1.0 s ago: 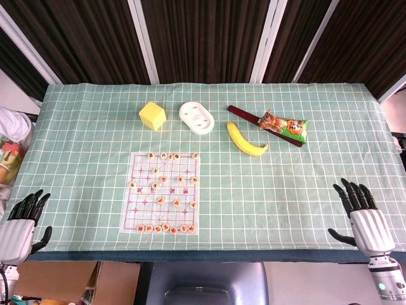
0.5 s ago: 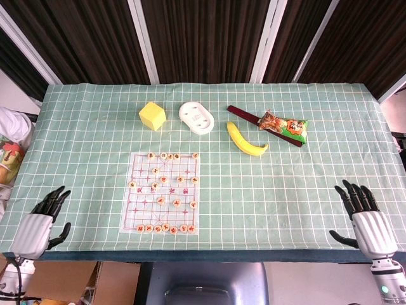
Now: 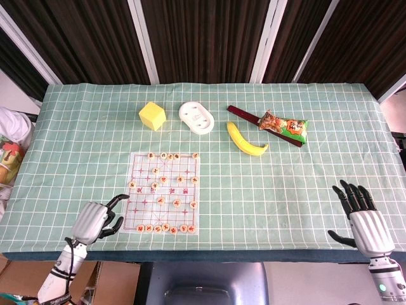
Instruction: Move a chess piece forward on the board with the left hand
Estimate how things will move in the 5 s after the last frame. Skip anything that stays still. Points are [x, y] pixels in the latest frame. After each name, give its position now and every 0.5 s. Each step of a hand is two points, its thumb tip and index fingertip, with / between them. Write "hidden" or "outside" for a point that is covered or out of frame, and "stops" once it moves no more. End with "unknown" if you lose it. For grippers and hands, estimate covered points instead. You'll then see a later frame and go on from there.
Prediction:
round wooden chess piece with red character: [160, 201] [160, 201] [160, 201] [160, 201] [160, 201] [160, 201] [165, 191] [171, 186] stops
left hand: [122, 218]/[129, 197] [143, 210]/[149, 189] [156, 208]/[160, 191] [161, 208]/[165, 194] [161, 207]/[165, 194] [160, 206]/[162, 196] [165, 196]/[166, 187] [170, 191]/[172, 181] [173, 190]/[175, 179] [177, 192]/[181, 177] [116, 216]/[120, 188]
right hand: [329, 231]/[333, 187] [328, 231]/[333, 186] [327, 231]/[331, 186] [328, 231]/[331, 186] [327, 232]/[330, 187] [326, 233]/[329, 188] [325, 233]/[328, 188] [327, 232]/[331, 187] [328, 232]/[331, 187] [327, 234]/[330, 188] [326, 238]/[328, 193]

